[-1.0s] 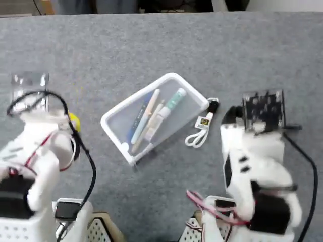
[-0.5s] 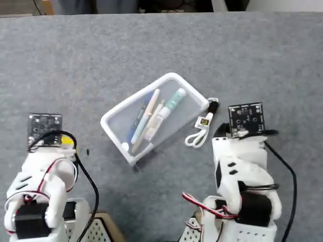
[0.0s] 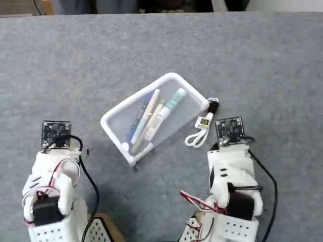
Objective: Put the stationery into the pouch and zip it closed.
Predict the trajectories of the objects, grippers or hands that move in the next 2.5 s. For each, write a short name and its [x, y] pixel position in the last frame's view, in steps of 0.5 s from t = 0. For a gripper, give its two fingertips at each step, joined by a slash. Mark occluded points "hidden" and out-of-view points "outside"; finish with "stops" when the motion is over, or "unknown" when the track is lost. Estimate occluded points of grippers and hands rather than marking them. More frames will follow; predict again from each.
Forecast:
left gripper: [69, 152]/[64, 152] [70, 155]/[65, 155] [71, 166]/[66, 165] [71, 166]/[66, 165] [74, 166]/[68, 165] [79, 165]/[74, 164]
right gripper: [224, 143]/[218, 144] [222, 147]/[217, 148] [220, 159]/[215, 160] stops

